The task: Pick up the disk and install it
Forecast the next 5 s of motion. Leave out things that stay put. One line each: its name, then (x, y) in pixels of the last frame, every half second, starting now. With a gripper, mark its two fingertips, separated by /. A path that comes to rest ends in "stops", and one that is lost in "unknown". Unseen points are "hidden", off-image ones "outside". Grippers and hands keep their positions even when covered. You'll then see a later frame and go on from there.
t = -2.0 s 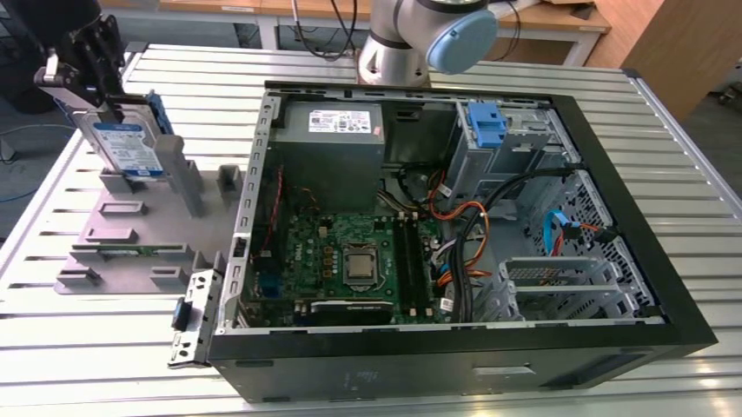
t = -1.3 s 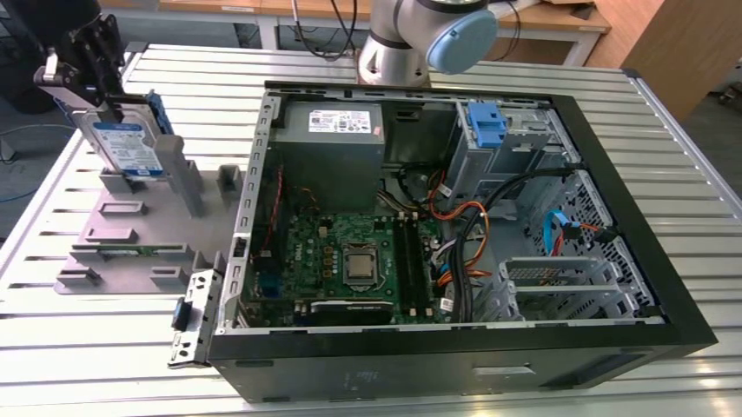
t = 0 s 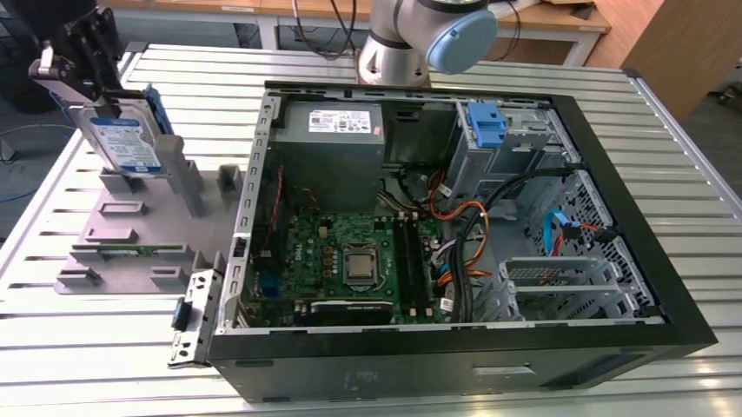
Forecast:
hard disk in blue caddy: (126, 138) (123, 132) (119, 125) (115, 117) (109, 107) (105, 97) (101, 89) (101, 89) (99, 85) (95, 79) (90, 70)
black robot gripper: (108, 116)/(112, 108) (104, 108)/(108, 100) (99, 100)/(104, 92) (94, 91)/(99, 83) (86, 79)/(91, 71) (79, 66)/(85, 58) (74, 58)/(80, 50) (74, 58)/(80, 50) (71, 53)/(77, 45) (67, 47)/(73, 38) (61, 36)/(67, 28)

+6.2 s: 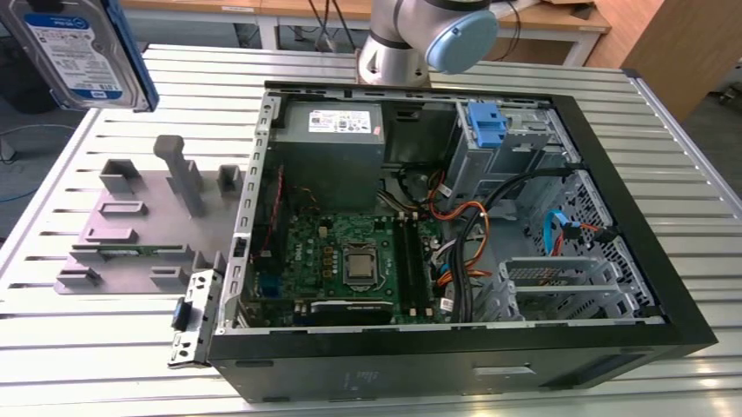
hard disk in blue caddy: (79, 49) (78, 47) (77, 45) (75, 43) (74, 41) (73, 38) (71, 35) stops

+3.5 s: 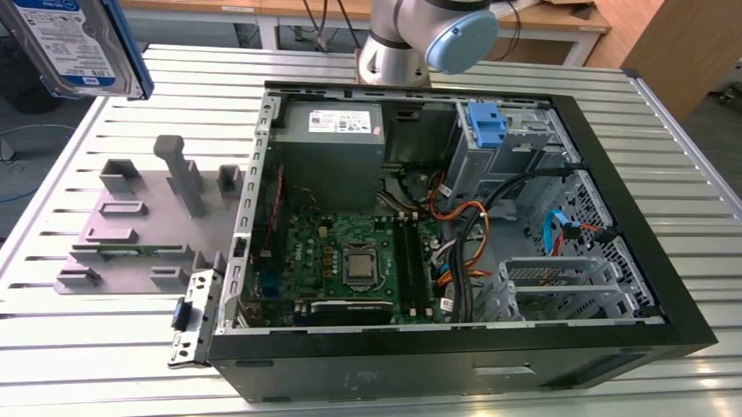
hard disk in blue caddy: (70, 32) (70, 32) (70, 31) (73, 30) (82, 31) (91, 32) (100, 32) (106, 32) (114, 33) (122, 34) (128, 34)

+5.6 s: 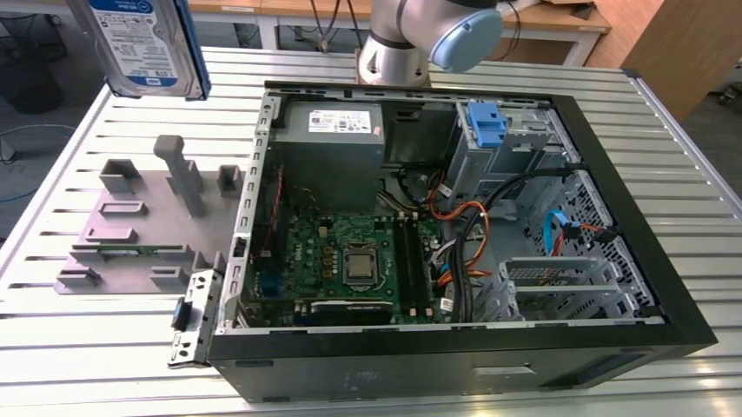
hard disk in blue caddy: (136, 35) (143, 35) (151, 36) (157, 36) (162, 36) (167, 36) (170, 36) stops

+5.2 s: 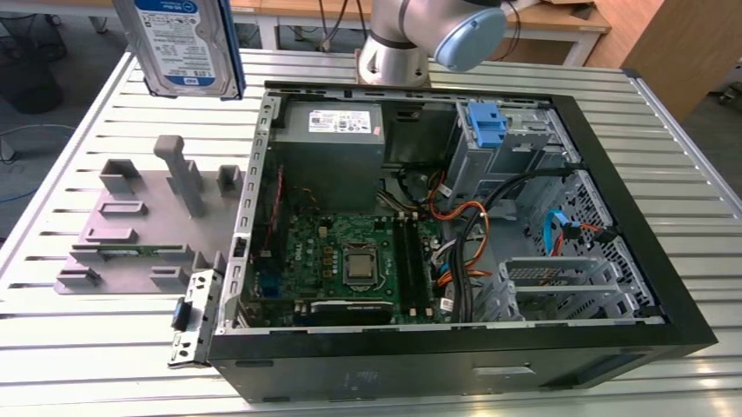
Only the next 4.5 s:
hard disk in blue caddy: (176, 35) (182, 35) (187, 35) (192, 35) (197, 36) (204, 36) (211, 36) (218, 36) (226, 36) (233, 37)

